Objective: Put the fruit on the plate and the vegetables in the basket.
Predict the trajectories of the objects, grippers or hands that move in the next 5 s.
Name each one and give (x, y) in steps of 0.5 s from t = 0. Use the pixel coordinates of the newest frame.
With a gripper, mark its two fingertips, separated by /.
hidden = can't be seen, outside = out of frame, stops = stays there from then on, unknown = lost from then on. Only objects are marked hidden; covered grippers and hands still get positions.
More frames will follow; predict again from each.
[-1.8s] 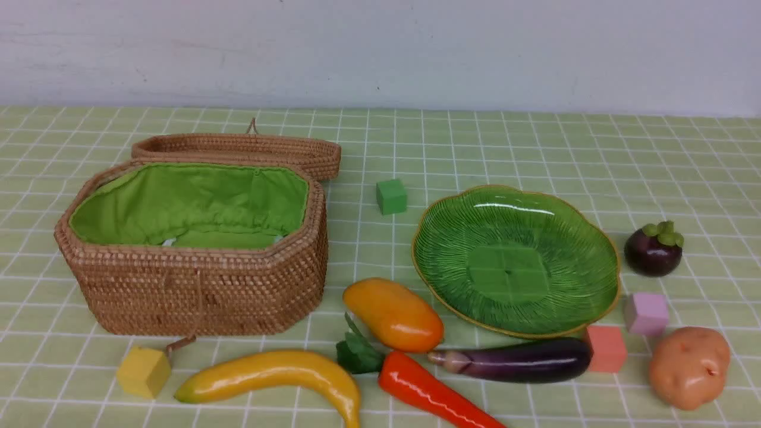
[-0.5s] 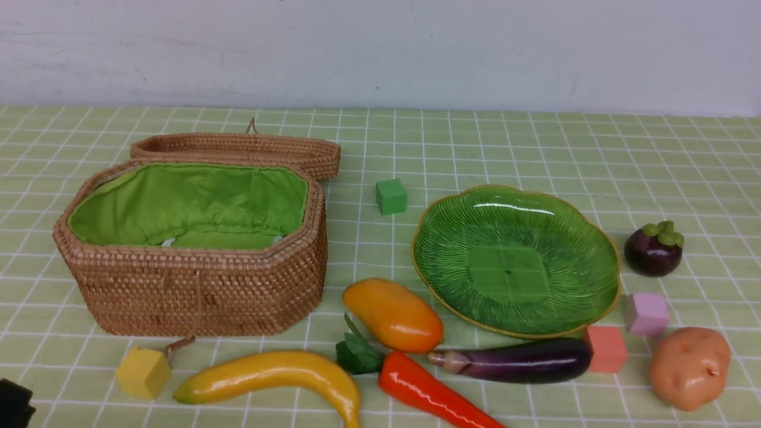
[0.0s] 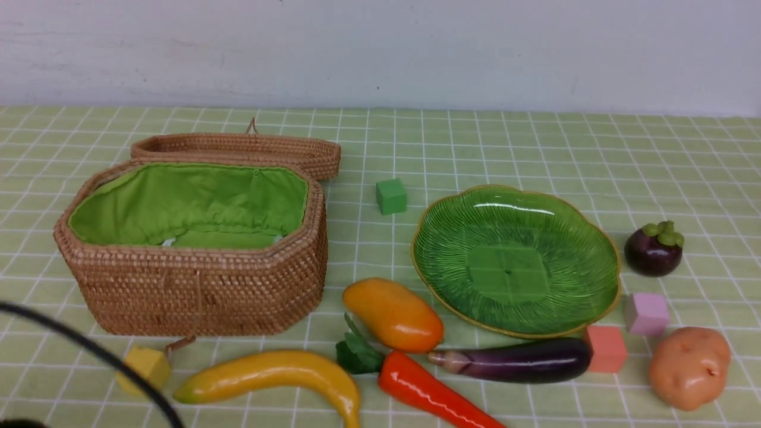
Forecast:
yellow banana: (278, 376) (278, 376) (278, 376) (278, 376) (278, 379) (280, 389) (354, 331) (496, 223) (539, 223) (524, 249) (517, 253)
robot's left gripper: outside (227, 378)/(227, 378) (255, 387)/(266, 408) (247, 353)/(267, 401) (245, 361)/(260, 409) (240, 380)/(248, 409) (271, 374)/(288, 407) (469, 209)/(493, 229) (495, 228)/(521, 250) (473, 204)/(512, 230) (381, 303)/(382, 306)

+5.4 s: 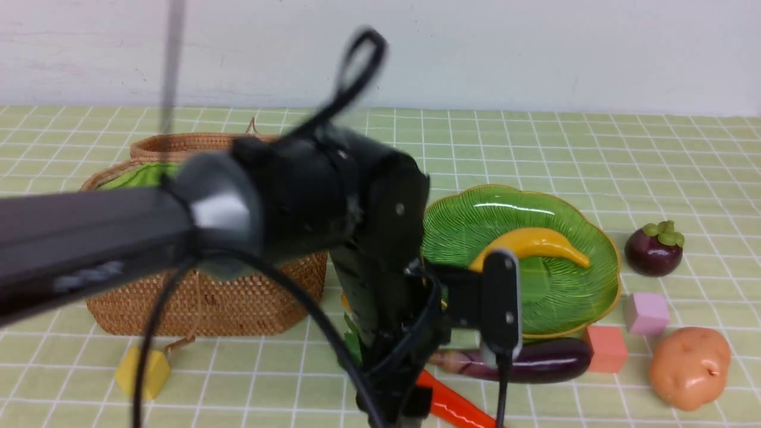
carrot with green leaves: (421, 384) (421, 386) (422, 385) (423, 385) (414, 392) (384, 367) (296, 227) (161, 192) (179, 224) (196, 257) (196, 257)
robot's left gripper: (420, 355)/(411, 419) (457, 383)/outside (452, 393)/outside (457, 388)/outside (452, 389)/outside (438, 405)/outside (311, 167)/(317, 201) (203, 179)/(206, 205) (199, 166)/(212, 215) (334, 179)/(343, 212) (405, 284)/(404, 340)

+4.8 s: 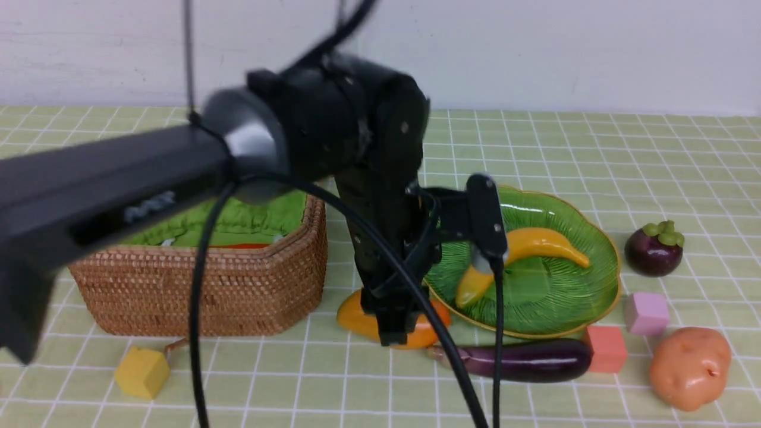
orange mango: (394, 316) (392, 317) (390, 323) (412, 277) (479, 209) (492, 221) (489, 225) (486, 233) stops
robot's left gripper: (404, 296)/(404, 328) (405, 286)/(401, 346) (393, 309)/(387, 359) (377, 280)/(369, 327) (471, 199)/(501, 238) (484, 205)/(509, 243) (481, 202)/(510, 245) (465, 195)/(473, 202) (348, 198)/(348, 198) (188, 378)/(188, 378) outside

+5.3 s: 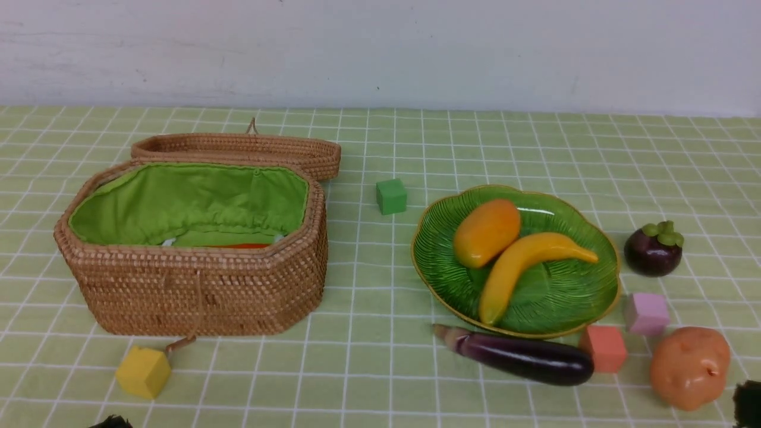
purple eggplant: (518, 355) (518, 355) (518, 356) (518, 357) (518, 358) (515, 362) (512, 366) (424, 273) (314, 154) (208, 146) (200, 165)
robot's left gripper: outside outside outside outside outside outside outside outside outside (118, 418)/(120, 421) (112, 412)/(115, 415)
robot's right gripper: (743, 408)/(746, 407) (644, 351)/(648, 348) (561, 387)/(583, 343) (546, 384)/(562, 338) (544, 393)/(557, 346) (539, 401)/(553, 356) (526, 417)/(541, 375) (535, 426)/(546, 393) (355, 247)/(376, 212) (219, 207)/(239, 174) (227, 221)/(246, 188)

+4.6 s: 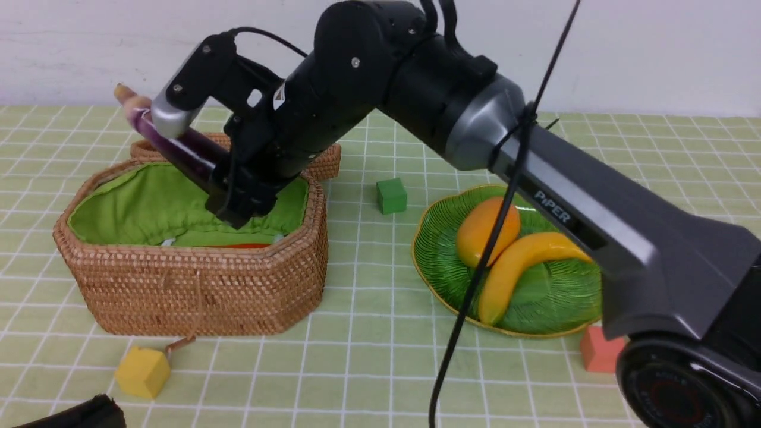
purple eggplant: (187, 146) (200, 165) (206, 174) (227, 217) (233, 227) stops
robot's left gripper: (114, 413)/(117, 416) (112, 413)/(115, 415) (111, 410)/(113, 413) (110, 408)/(112, 411) (110, 408)/(113, 412) (121, 427)/outside outside stops
robot's right gripper: (219, 207)/(238, 175) (230, 220)/(248, 188) (234, 218)/(251, 186) (240, 221)/(265, 176) (278, 112)/(287, 106) (639, 163)/(640, 162) (738, 332)/outside (664, 234)/(727, 257) (643, 229)/(696, 243) (632, 247)/(682, 260) (635, 247)/(683, 255)

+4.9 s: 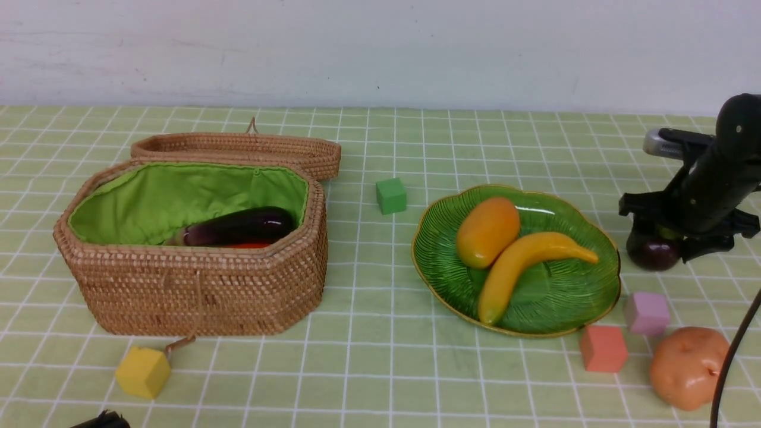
dark purple mangosteen: (655, 244) (665, 204) (595, 258) (549, 292) (543, 295) stops
brown potato: (690, 367) (690, 367) (690, 367) (690, 367) (690, 367) (688, 363) (692, 358) (715, 351) (754, 271) (390, 160) (270, 164)
robot's left gripper: outside outside (120, 425)/outside (120, 424)/outside (121, 427)/outside outside outside (121, 427)/outside (120, 427)/outside (53, 359)/(58, 364) outside
robot's right gripper: (634, 247)/(681, 256) (638, 207)/(690, 215) (537, 273)/(584, 273) (546, 253)/(604, 253) (725, 308)/outside (677, 349)/(753, 389) (652, 360)/(710, 391) (656, 373)/(713, 395) (709, 294)/outside (350, 207)/(406, 190) (199, 189)/(250, 170)

